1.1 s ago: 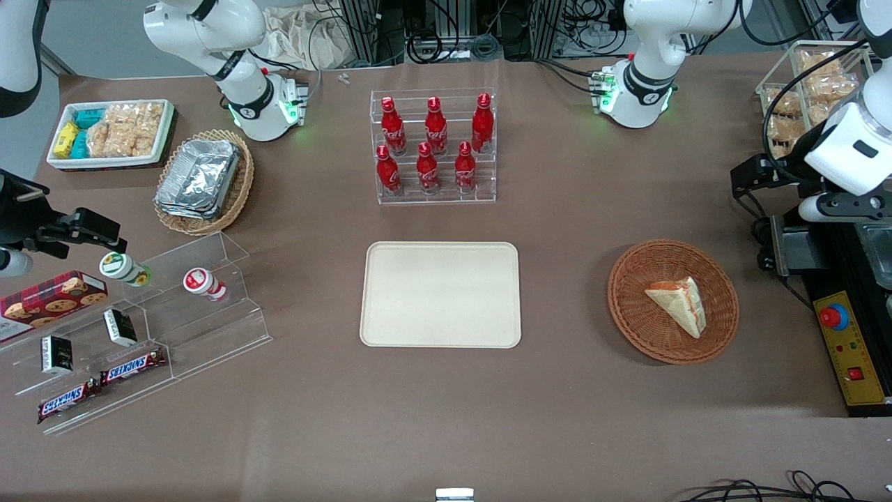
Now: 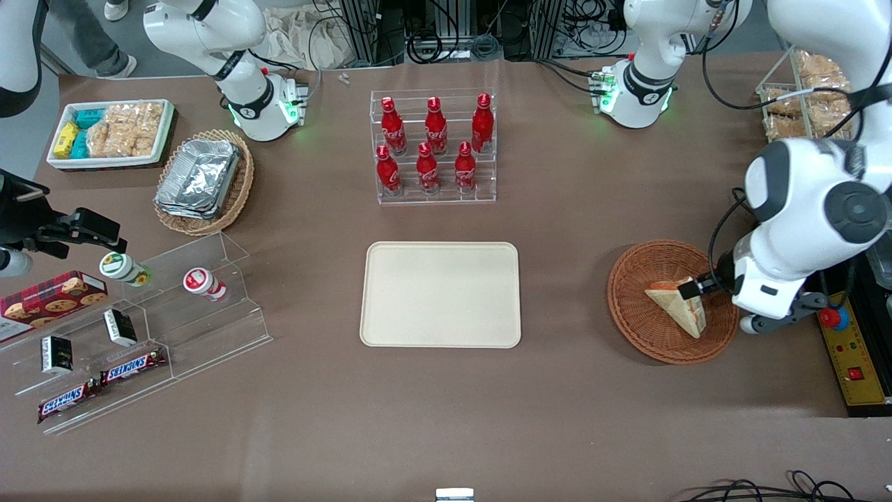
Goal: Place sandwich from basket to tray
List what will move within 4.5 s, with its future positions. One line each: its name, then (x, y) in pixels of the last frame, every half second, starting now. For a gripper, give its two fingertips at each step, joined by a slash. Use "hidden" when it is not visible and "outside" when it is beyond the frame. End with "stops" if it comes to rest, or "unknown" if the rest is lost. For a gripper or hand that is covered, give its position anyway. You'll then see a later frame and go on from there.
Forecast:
wrapped triangular sandwich: (679, 304) (679, 304) (679, 304) (645, 291) (561, 271) (505, 289) (504, 296) stops
right gripper: (739, 310)/(771, 310) (716, 310)/(742, 304) (694, 310)/(713, 299) (645, 298)/(661, 286) (557, 279)/(576, 273) (496, 296)/(514, 296) (494, 303)/(514, 303) (510, 304)/(539, 304) (595, 290)/(629, 289) (734, 260)/(769, 258)

